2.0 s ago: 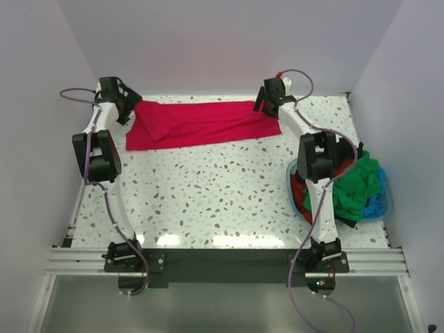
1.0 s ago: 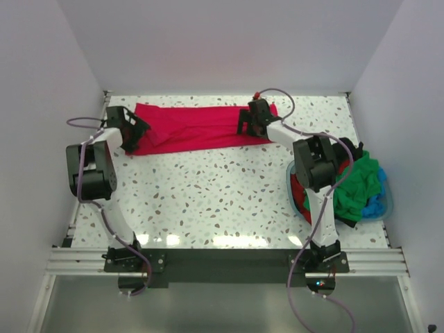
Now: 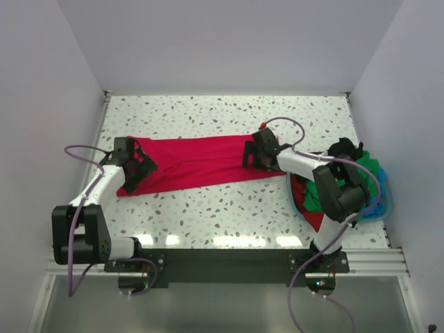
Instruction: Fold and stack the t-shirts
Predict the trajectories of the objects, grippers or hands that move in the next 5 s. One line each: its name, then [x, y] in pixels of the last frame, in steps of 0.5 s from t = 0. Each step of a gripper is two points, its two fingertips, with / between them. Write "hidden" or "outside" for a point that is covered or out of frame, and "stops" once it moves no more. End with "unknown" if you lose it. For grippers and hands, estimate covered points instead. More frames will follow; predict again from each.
crimson t-shirt: [197, 164] [197, 164] [197, 164] [197, 164] [198, 164] [199, 164] [202, 160] [211, 151] [216, 158] [219, 163] [219, 163]
robot's left gripper: [138, 187]/[155, 170] [143, 193]/[157, 179] [151, 186]/[156, 180] [152, 176]/[152, 176] [156, 160]/[156, 160] [143, 159]/[162, 146] [138, 180]/[156, 166] [152, 142]/[169, 131] [206, 108]/[220, 98] [208, 108]/[221, 96] [197, 100]/[214, 88]
robot's right gripper: [245, 165]/[267, 168] [246, 166]/[267, 169] [247, 166]/[268, 169] [247, 166]/[268, 168] [247, 165]/[269, 168] [249, 166]/[271, 167] [244, 142]/[266, 143] [244, 160]/[264, 161] [204, 208]/[225, 205] [208, 212]/[229, 209] [231, 214]/[254, 211]

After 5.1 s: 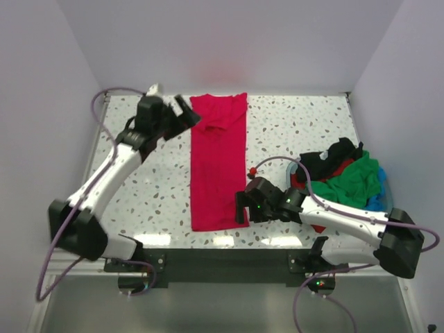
crimson t-shirt: [219, 163] [219, 163] [219, 163] [219, 161] [220, 157] [220, 152] [220, 145] [219, 142] stops
robot's left gripper: [183, 129]/[201, 119] [177, 221]/[196, 213] [191, 227]/[196, 224] [196, 226]/[196, 226] [191, 235]/[191, 235] [204, 191]/[204, 191] [202, 151]/[202, 151] [199, 143]/[199, 143] [192, 143]/[202, 139] [177, 165]/[197, 155] [180, 183]/[198, 175]
robot's right gripper: [236, 220]/[258, 217] [234, 225]/[251, 222] [236, 225]/[247, 224] [243, 227]/[243, 227] [245, 234]/[245, 234] [240, 191]/[240, 191] [232, 146]/[232, 146] [232, 143]/[232, 143] [232, 141]/[237, 142] [235, 157]/[255, 161] [240, 170]/[249, 173]

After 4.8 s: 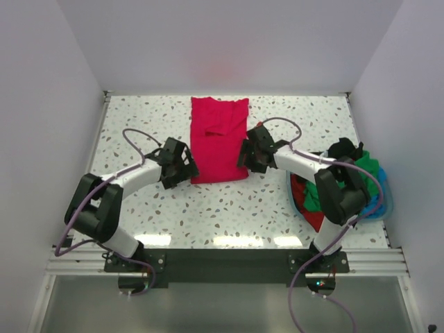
crimson t-shirt: [219, 141] [219, 141] [223, 147] [228, 157] [230, 149] [230, 148] [230, 146] [230, 145] [230, 145] [224, 142] [168, 126]
robot's left gripper: [177, 184]/[197, 175] [188, 181]/[198, 176] [195, 184]/[195, 184] [197, 193]/[197, 193] [202, 149]/[202, 149] [202, 127]/[202, 127] [196, 130]/[208, 126] [187, 140]/[207, 133] [194, 146]/[210, 142] [204, 139]/[204, 139] [148, 122]/[148, 122]
robot's right gripper: [238, 166]/[251, 170] [243, 175]/[250, 177] [247, 183]/[247, 183] [259, 193]/[259, 193] [262, 154]/[262, 154] [259, 131]/[259, 131] [250, 127]/[250, 128] [244, 122]/[263, 131] [245, 162]/[267, 166] [254, 169]/[276, 174] [257, 173]/[280, 175]

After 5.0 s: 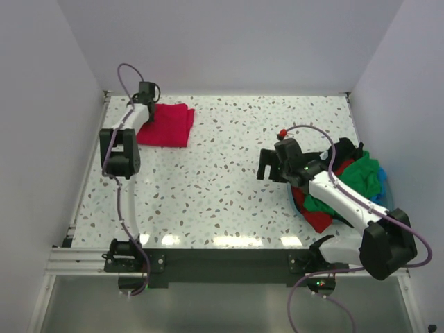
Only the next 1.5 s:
crimson t-shirt: [164, 125] [151, 120] stops
robot's left gripper: [142, 121]/[142, 121] [124, 116]/[124, 116] [103, 107]/[124, 105] [156, 120]/[181, 116]
robot's right gripper: [258, 174]/[281, 176] [262, 177]/[286, 178] [264, 177]/[287, 179] [271, 162]/[296, 164]

